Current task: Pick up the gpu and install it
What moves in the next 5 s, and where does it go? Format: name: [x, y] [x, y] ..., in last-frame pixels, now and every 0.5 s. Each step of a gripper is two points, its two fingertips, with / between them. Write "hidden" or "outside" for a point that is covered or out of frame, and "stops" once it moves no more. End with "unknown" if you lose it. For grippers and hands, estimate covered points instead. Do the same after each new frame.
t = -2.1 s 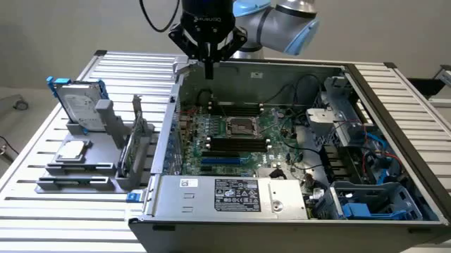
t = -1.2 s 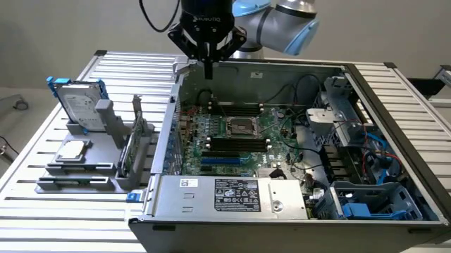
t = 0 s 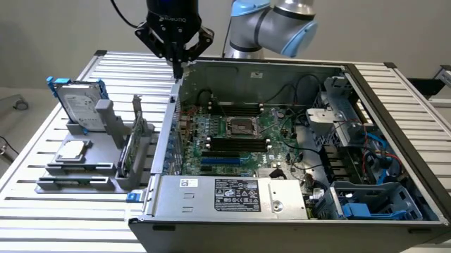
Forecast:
gripper: [179, 75]/[179, 75] [167, 77]/[167, 77] [156, 79]/[155, 79] [144, 80]/[144, 80] [132, 82]/[132, 82] [123, 83]/[123, 83] [119, 84]/[119, 84] stops

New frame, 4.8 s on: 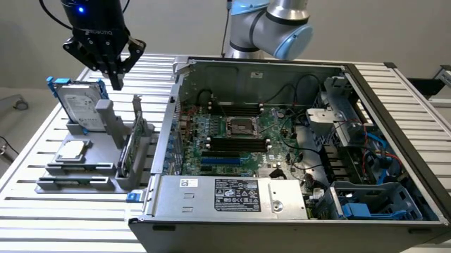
gripper: [118, 87]/[118, 87] [118, 87]/[118, 87] [120, 88]/[116, 87] [124, 88]/[112, 87] [126, 90]/[111, 89] [126, 94]/[112, 93] [129, 98]/[111, 97] [127, 108]/[109, 107] [125, 119]/[106, 118] [125, 127]/[106, 126] [129, 130]/[111, 130]

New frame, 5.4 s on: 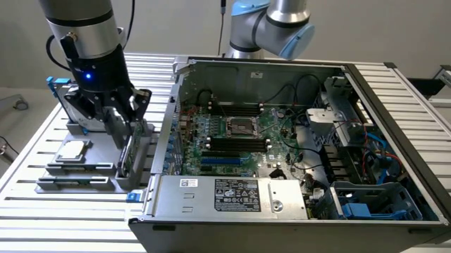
gripper: [131, 132]/[113, 131] [133, 132]/[115, 131] [135, 132]/[118, 131] [137, 132]/[120, 131] [138, 133]/[122, 132] [137, 134]/[121, 133] [137, 137]/[121, 136] [136, 139]/[120, 138] [137, 141]/[121, 140] stops

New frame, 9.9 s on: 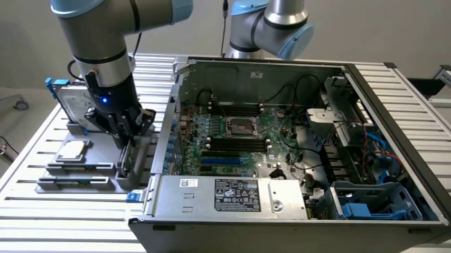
graphics card: [131, 143] [131, 143] [131, 142] [131, 141] [131, 138] [129, 134] [127, 130] [125, 123] [122, 116] [119, 110] [119, 102]
gripper: [134, 144]/[126, 143] [134, 143]/[126, 142] [134, 141]/[127, 141] [134, 138]/[127, 138] [134, 135]/[126, 134] [133, 130]/[125, 130] [131, 125]/[123, 125] [128, 117]/[120, 117] [125, 109]/[117, 109] [123, 100]/[114, 100] [123, 91]/[114, 91]

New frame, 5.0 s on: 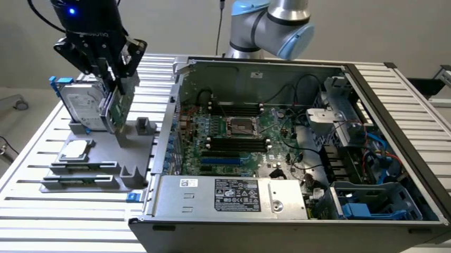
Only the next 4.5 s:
graphics card: [119, 102] [128, 95] [137, 90] [148, 86] [161, 87] [173, 88] [188, 92] [202, 95] [217, 99] [231, 103]
gripper: [123, 91]/[114, 91] [130, 83]/[120, 83] [141, 77]/[131, 77] [153, 73]/[143, 73] [167, 73]/[157, 72] [181, 74]/[171, 74] [195, 79]/[185, 78] [209, 83]/[199, 83] [221, 87]/[212, 87] [234, 91]/[225, 91]

